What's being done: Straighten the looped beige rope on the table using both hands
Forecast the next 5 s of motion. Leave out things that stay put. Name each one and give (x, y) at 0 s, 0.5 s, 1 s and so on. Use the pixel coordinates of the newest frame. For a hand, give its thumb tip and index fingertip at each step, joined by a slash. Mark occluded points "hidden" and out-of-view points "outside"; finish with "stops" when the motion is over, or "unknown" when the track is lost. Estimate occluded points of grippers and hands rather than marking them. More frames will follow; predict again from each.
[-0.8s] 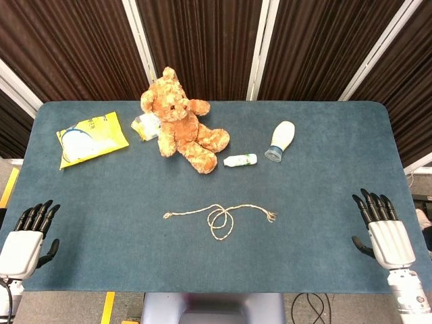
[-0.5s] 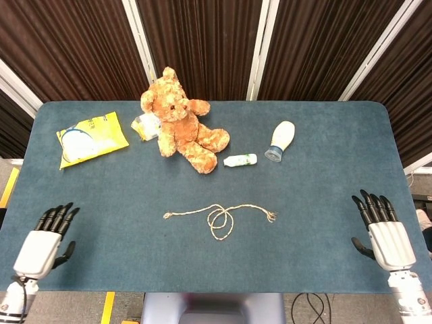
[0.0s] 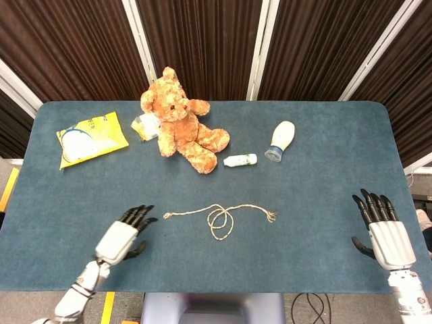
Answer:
left robot hand: (146, 241)/(157, 219) (169, 227)/(177, 213) (169, 217)/(173, 209) (169, 217)/(172, 211) (166, 217)/(169, 212) (161, 217)/(164, 212) (154, 216)/(157, 211) (151, 214)/(154, 209) (150, 214)/(153, 208) (149, 213)/(152, 208) (141, 210)/(144, 205)
right robot hand: (352, 237)/(353, 196) (354, 236)/(355, 194) (356, 236)/(357, 193) (356, 236)/(356, 194) (336, 234)/(332, 201) (314, 230)/(307, 207) (285, 222)/(279, 205) (277, 218)/(272, 204) (271, 216)/(267, 205) (271, 214)/(268, 205) (283, 206)/(280, 198)

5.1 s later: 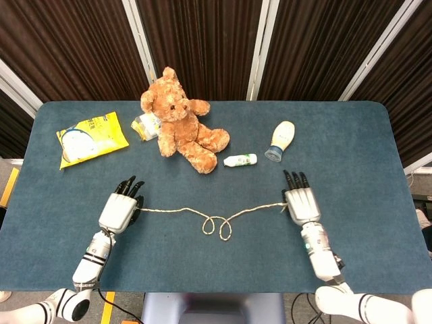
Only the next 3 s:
beige rope: (214, 217) (220, 215) (223, 205) (223, 209) stops
left robot hand: (138, 209)/(141, 205) (113, 211)/(114, 206) (99, 210)/(100, 205) (100, 212)/(101, 207) (101, 217)/(106, 200) (103, 221)/(108, 189) (63, 246)/(59, 211)
right robot hand: (287, 204)/(283, 196) (328, 198)/(326, 189) (349, 200)/(348, 192) (347, 203)/(346, 195) (346, 209)/(342, 192) (348, 214)/(344, 178) (361, 242)/(359, 202)

